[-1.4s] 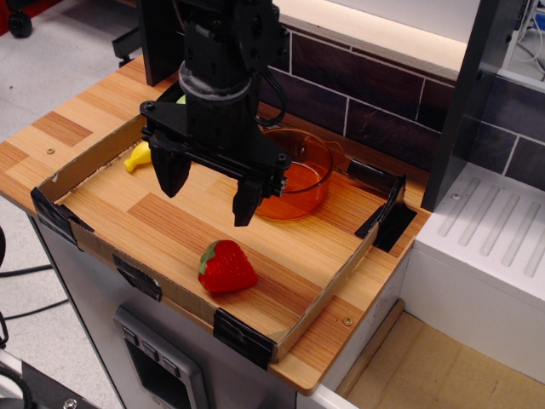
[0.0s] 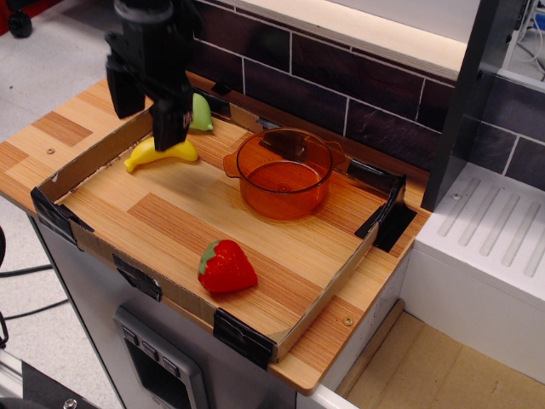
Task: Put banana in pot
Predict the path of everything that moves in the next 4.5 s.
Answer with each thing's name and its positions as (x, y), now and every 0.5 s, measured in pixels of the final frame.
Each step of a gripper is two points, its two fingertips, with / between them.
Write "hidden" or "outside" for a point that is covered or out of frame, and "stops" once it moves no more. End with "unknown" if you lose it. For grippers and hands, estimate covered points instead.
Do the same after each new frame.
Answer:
yellow toy banana: (160, 151) (160, 151) (160, 151) (164, 153) (169, 158) (196, 133) (249, 131) (271, 166) (274, 170) (274, 170)
black robot gripper: (124, 117)/(165, 150) (131, 128)/(167, 162) (138, 140)/(169, 173) (143, 149)/(168, 175) (148, 157)/(165, 170) (172, 134)/(193, 146) (221, 132)/(245, 145) (243, 141)/(280, 168) (253, 129)/(299, 162) (258, 94)/(307, 128)

